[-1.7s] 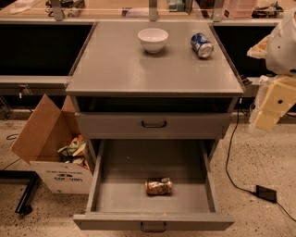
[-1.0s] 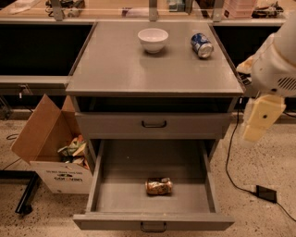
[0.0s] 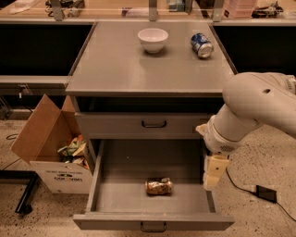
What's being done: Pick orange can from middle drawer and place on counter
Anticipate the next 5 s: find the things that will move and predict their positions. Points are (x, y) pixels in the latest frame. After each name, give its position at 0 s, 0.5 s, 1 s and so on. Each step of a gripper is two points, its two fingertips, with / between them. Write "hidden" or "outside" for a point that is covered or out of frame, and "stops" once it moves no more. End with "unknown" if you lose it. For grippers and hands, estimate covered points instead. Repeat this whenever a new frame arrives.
robot gripper: (209, 188)/(197, 129) (204, 191)/(193, 135) (199, 194)/(189, 142) (194, 197)/(184, 148) (188, 199)/(178, 152) (181, 201)/(172, 156) (175, 204)/(165, 160) (170, 206)/(159, 165) (167, 206)/(158, 172) (166, 202)/(160, 180) (166, 199)/(162, 180)

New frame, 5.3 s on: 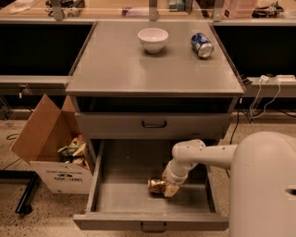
orange can: (161, 187) (166, 176) (171, 170) (165, 169) (160, 169) (157, 164) (161, 150) (162, 118) (162, 102) (163, 86) (162, 73)
robot gripper: (167, 196)/(164, 178) (172, 187)/(170, 167) (176, 181)/(175, 161) (172, 182)/(169, 158) (168, 183)/(164, 156) (166, 179)/(161, 150) (167, 167)/(166, 136) (168, 136)/(168, 104) (167, 121)/(169, 89) (167, 105)/(171, 74) (166, 93)/(170, 63)

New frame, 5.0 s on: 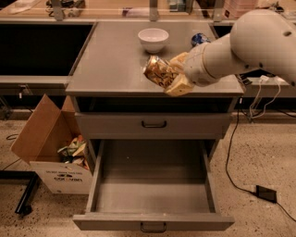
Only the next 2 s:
orange can: (162, 73) (158, 67) (154, 64) stops
robot gripper: (166, 93)/(170, 63) (162, 86)/(166, 59) (158, 82)/(163, 57) (156, 80)/(162, 57) (155, 80)/(161, 57)

